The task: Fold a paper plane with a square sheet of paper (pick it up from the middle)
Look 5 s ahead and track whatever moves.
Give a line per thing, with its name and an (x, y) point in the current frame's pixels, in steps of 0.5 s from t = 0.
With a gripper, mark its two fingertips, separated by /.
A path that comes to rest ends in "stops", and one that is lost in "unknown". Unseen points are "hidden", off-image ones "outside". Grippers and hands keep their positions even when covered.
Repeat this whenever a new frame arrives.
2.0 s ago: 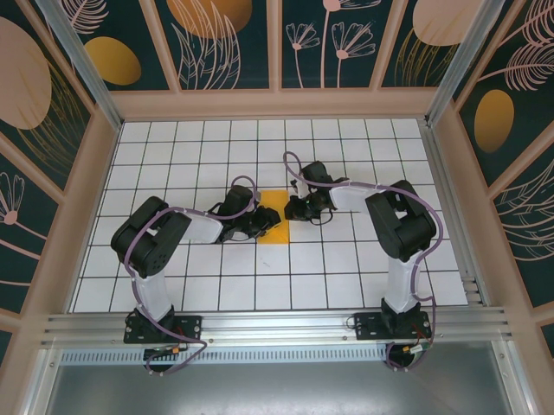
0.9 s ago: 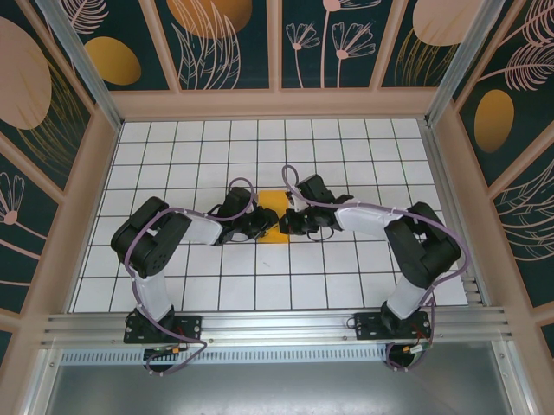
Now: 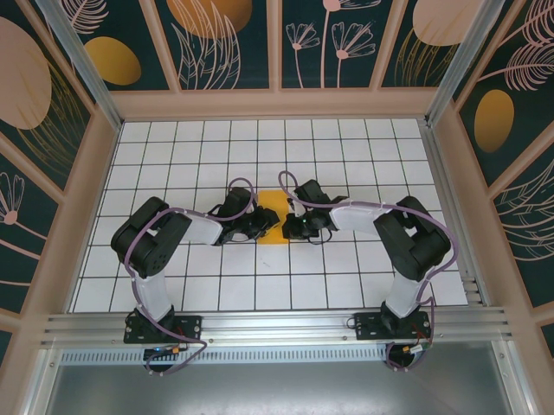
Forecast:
robot's left gripper: (275, 225)/(279, 221) (275, 225)/(279, 221) (275, 225)/(279, 221) (275, 225)/(279, 221) (276, 224)/(279, 220) (272, 221)/(276, 218) (262, 214)/(266, 210) (255, 203)/(260, 199) (269, 217)/(273, 215) stops
robot's right gripper: (285, 235)/(285, 235) (285, 236)/(286, 236) (281, 236)/(282, 236) (285, 239)/(286, 239) (287, 239)/(287, 239) (287, 239)/(288, 239) (287, 239)/(288, 239) (287, 239)/(288, 239) (288, 239)/(288, 239) (287, 234)/(288, 234) (276, 222)/(277, 222)

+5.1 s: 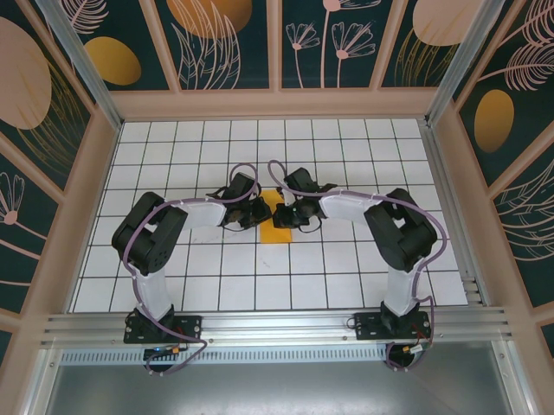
robot's right gripper: (275, 224)/(276, 224) (277, 229)/(278, 229) (277, 229)/(277, 229) (278, 230)/(278, 230) (283, 235)/(283, 235) (289, 241)/(289, 241) (292, 233)/(294, 233) (284, 214)/(289, 215) (285, 213)/(290, 214) (291, 209)/(291, 209) (291, 211)/(291, 211)

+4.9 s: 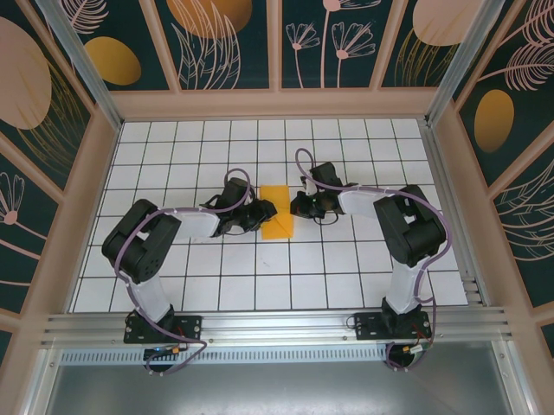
orange sheet of paper: (276, 212) (278, 212) (272, 195) (240, 181) (241, 179) (258, 186) (258, 193) (258, 193) (259, 195) (278, 211) (280, 213)
robot's left gripper: (269, 218)/(276, 213) (275, 211)/(277, 210) (267, 194)/(267, 194) (233, 172)/(233, 172) (243, 188)/(243, 188) (258, 197)/(265, 200) (270, 176)/(284, 176) (249, 190)/(254, 189) (249, 197)/(255, 195) (270, 213)/(275, 210) (270, 213)/(275, 210)
robot's right gripper: (292, 211)/(292, 211) (293, 212)/(293, 212) (303, 186)/(318, 191) (340, 185)/(358, 197) (351, 182)/(367, 197) (352, 182)/(369, 197) (342, 188)/(359, 202) (326, 190)/(343, 202) (322, 191)/(340, 202) (314, 195)/(331, 205) (289, 219)/(301, 226)

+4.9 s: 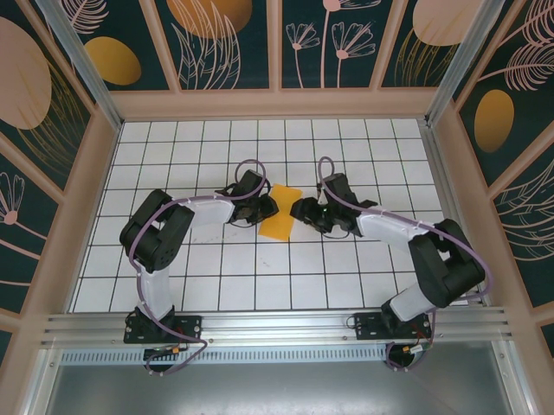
robot's left gripper: (270, 213)/(275, 211) (270, 213)/(275, 211) (270, 213)/(275, 210) (270, 213)/(275, 210) (269, 213)/(274, 210) (269, 212)/(275, 209) (274, 200)/(280, 197) (271, 207)/(276, 204) (271, 207)/(276, 204) (271, 207)/(276, 204) (266, 194)/(272, 192)
robot's right gripper: (292, 213)/(305, 221) (283, 226)/(294, 232) (280, 229)/(291, 235) (281, 232)/(285, 234) (280, 231)/(286, 235) (283, 233)/(283, 233) (290, 239)/(290, 239) (286, 229)/(286, 229) (279, 220)/(279, 220) stops

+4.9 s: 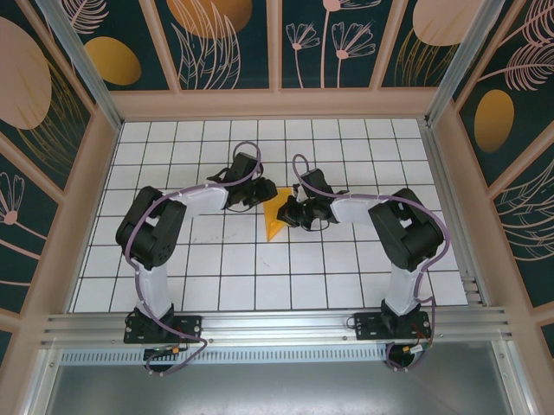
robot's left gripper: (268, 195)/(274, 193) (266, 202)/(270, 200) (266, 201)/(270, 200) (266, 201)/(270, 200) (266, 201)/(270, 200) (266, 201)/(270, 200) (266, 201)/(270, 200) (249, 188)/(255, 184) (239, 200)/(245, 196) (250, 210)/(254, 208) (271, 221)/(272, 220)

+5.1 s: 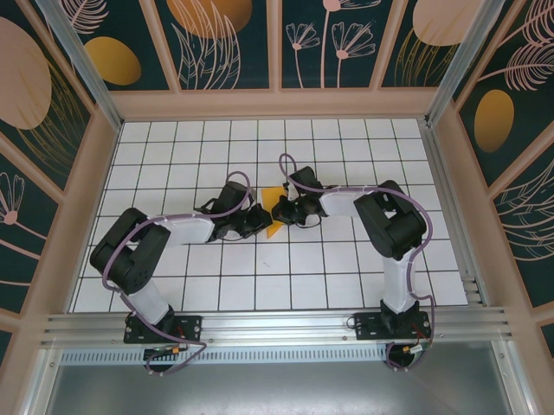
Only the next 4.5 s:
robot's left gripper: (271, 223)/(273, 222) (271, 229)/(273, 229) (271, 233)/(273, 233) (271, 235)/(273, 234) (272, 236)/(274, 235) (272, 239)/(274, 239) (272, 237)/(274, 236) (273, 231)/(275, 230) stops
robot's right gripper: (272, 219)/(273, 219) (273, 219)/(273, 219) (273, 219)/(273, 219) (273, 219)/(273, 219) (272, 219)/(272, 219) (272, 220)/(272, 220) (272, 220)/(272, 220) (272, 220)/(272, 220) (272, 217)/(272, 217) (279, 210)/(279, 210)

